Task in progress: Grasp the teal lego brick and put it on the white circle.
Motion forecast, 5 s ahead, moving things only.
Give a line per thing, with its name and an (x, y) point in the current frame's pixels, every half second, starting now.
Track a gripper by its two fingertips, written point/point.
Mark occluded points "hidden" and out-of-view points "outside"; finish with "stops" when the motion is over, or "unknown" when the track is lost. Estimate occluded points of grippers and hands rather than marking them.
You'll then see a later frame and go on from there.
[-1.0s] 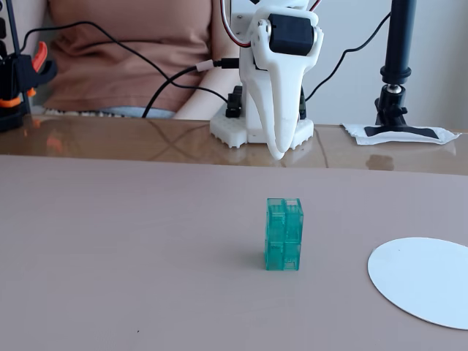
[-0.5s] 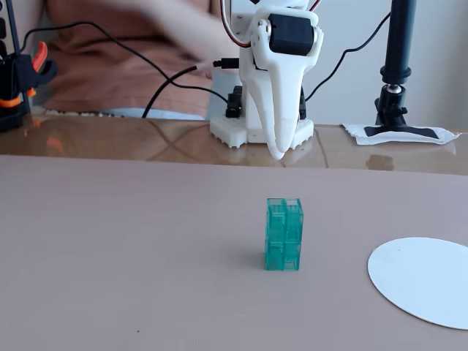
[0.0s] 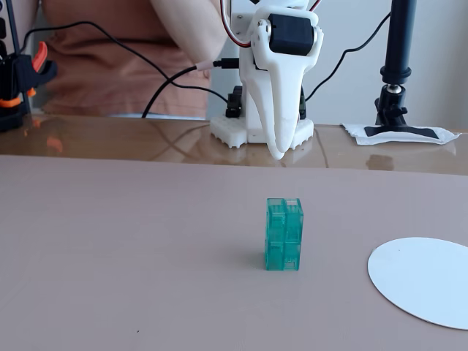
teal lego brick: (284, 234) (284, 234) (284, 234) (284, 234) (284, 234) (284, 234) (284, 234) (282, 230) (292, 207) (403, 105) (446, 148)
white robot gripper: (278, 158)/(282, 151) (278, 158)/(282, 151) (278, 158)/(282, 151) (278, 158)/(283, 151) (288, 146)/(293, 137) (286, 114)/(290, 106) (274, 181)/(296, 191) (276, 205)/(314, 234) (280, 201)/(296, 224) (382, 111)/(418, 118) (425, 153)/(466, 164)

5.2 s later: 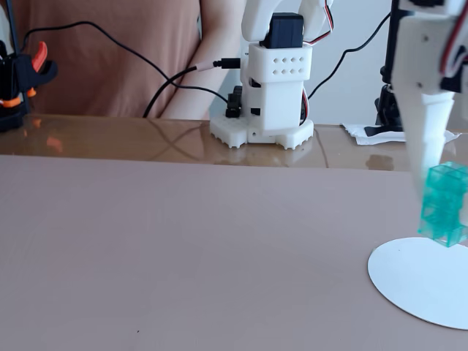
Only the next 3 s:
teal lego brick: (446, 204) (440, 225) (421, 224) (406, 224) stops
white robot gripper: (427, 204)/(465, 223) (429, 202)/(464, 221) (414, 195)/(452, 216) (402, 172)/(437, 188) (360, 85)/(373, 80) (280, 55)/(284, 48) (260, 89)/(262, 81)

